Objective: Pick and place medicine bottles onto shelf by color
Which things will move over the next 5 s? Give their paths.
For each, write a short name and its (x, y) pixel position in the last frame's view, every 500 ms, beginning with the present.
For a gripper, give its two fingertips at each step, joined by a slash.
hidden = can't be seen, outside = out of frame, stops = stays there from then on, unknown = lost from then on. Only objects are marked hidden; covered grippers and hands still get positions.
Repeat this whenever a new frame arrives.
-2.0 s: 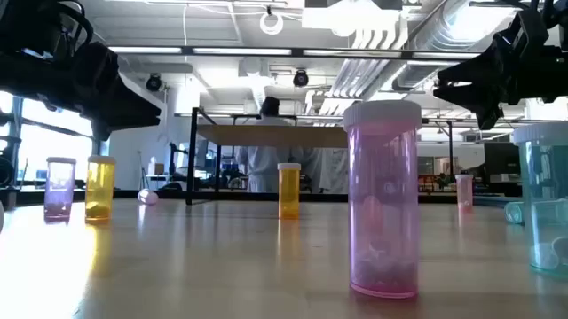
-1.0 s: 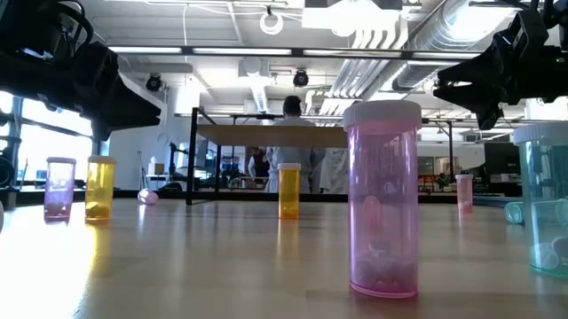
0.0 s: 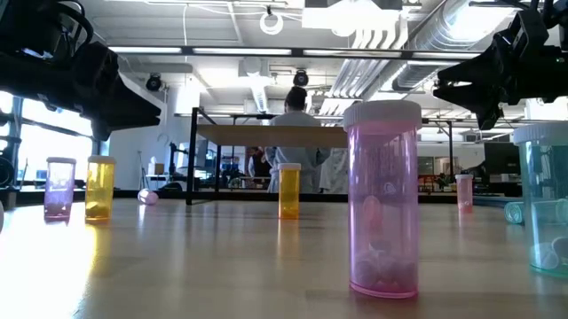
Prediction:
yellow pill bottle: (99, 189) (99, 189) (99, 189) (99, 189) (99, 189) (99, 189) (99, 189) (99, 189) (99, 189) (104, 188) (165, 134)
robot's left gripper: (164, 122)/(166, 115) (164, 123)/(167, 115) (164, 125)/(167, 112) (173, 69)/(172, 49) (171, 51)/(169, 29) (152, 77)/(144, 54) (138, 125)/(126, 110) (133, 159)/(121, 152) (128, 178)/(117, 175) (129, 177)/(123, 175) (145, 157)/(142, 152)

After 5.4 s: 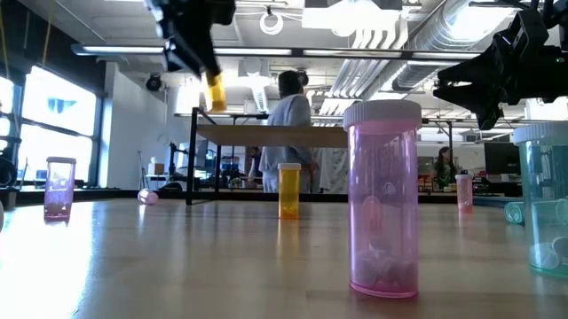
yellow pill bottle: (215, 91) (230, 73) (231, 85) (234, 103) (236, 121) stops
robot's left gripper: (224, 83)/(228, 77) (230, 67)/(235, 64) (228, 81)/(234, 79) (231, 103)/(239, 101) (230, 116)/(238, 115) (231, 116)/(238, 115) (229, 116)/(239, 115) (232, 110)/(242, 107) (251, 63)/(260, 58) (262, 16)/(270, 8) (275, 26)/(283, 16)
robot's right gripper: (437, 79)/(433, 94) (437, 79)/(433, 94) (437, 78)/(433, 95) (437, 78)/(433, 95) (437, 78)/(433, 95) (437, 78)/(433, 95) (437, 78)/(433, 95) (437, 69)/(433, 88) (446, 22)/(440, 44) (473, 23)/(470, 44) (464, 36)/(469, 54)

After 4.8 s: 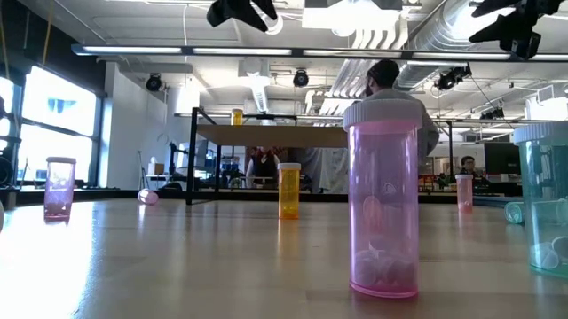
pink pill bottle: (464, 193) (464, 193) (464, 193) (464, 193) (464, 193) (464, 193) (464, 193) (464, 193) (464, 193) (463, 189) (459, 171)
robot's left gripper: (268, 31)/(276, 22) (280, 23)/(287, 10) outside outside outside outside outside outside outside outside outside
robot's right gripper: (471, 20)/(470, 42) (463, 48)/(473, 61) (475, 77)/(493, 84) (468, 106)/(488, 110) (461, 131)/(483, 133) (448, 151)/(469, 151) (453, 168)/(478, 168) (444, 174)/(470, 176) (450, 185)/(476, 187) (454, 188)/(469, 189) (454, 181)/(468, 183)

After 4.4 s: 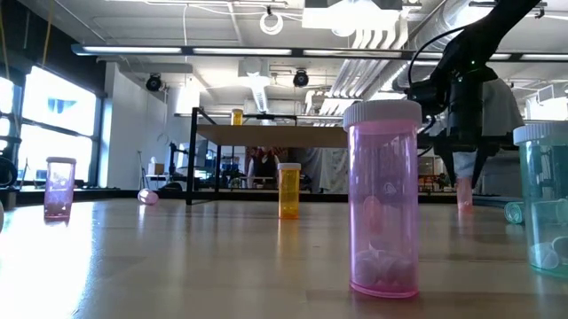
pink pill bottle: (464, 193) (460, 175) (455, 156) (425, 103) (400, 76) (384, 73) (371, 81) (366, 97) hidden hidden hidden
robot's left gripper: outside outside outside outside outside (219, 3)/outside (216, 8)/(222, 0) stops
robot's right gripper: (453, 188)/(470, 189) (453, 185)/(468, 186) (449, 152)/(463, 156) (425, 99)/(434, 107) (393, 29)/(395, 39) (376, 43)/(382, 49) (370, 78)/(375, 81) (364, 102)/(369, 105) (362, 118)/(367, 120) stops

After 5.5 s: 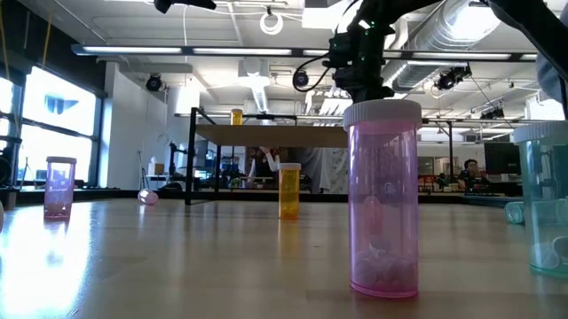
purple pill bottle: (59, 189) (59, 189) (59, 189) (59, 189) (59, 189) (59, 189) (59, 189) (74, 177) (99, 158) (124, 139) (173, 117)
robot's left gripper: (217, 8)/(222, 0) (214, 12)/(219, 4) (204, 24)/(208, 9) (155, 61)/(153, 43) (106, 104)/(96, 87) (88, 144)/(79, 134) (85, 171)/(74, 166) (85, 178)/(77, 175) (86, 177)/(80, 176) (149, 132)/(146, 125) (231, 73)/(233, 69)
robot's right gripper: (358, 120)/(364, 123) (351, 99)/(357, 102) (348, 80)/(355, 84) (345, 71)/(353, 75) stops

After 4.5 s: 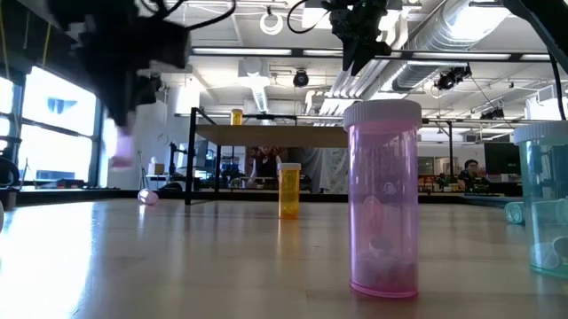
purple pill bottle: (124, 139) (173, 117) (221, 95) (262, 84) (270, 110) (269, 117) (269, 110) (262, 107) (260, 107) (257, 112) (257, 113)
robot's left gripper: (149, 132)/(146, 125) (231, 73)/(233, 69) (245, 61)/(248, 60) (261, 82)/(266, 79) (266, 109)/(271, 107) (266, 116)/(271, 115) (262, 100)/(268, 98) (258, 101)/(264, 98) (259, 100)/(265, 97) (253, 107)/(259, 104) (254, 108)/(260, 106)

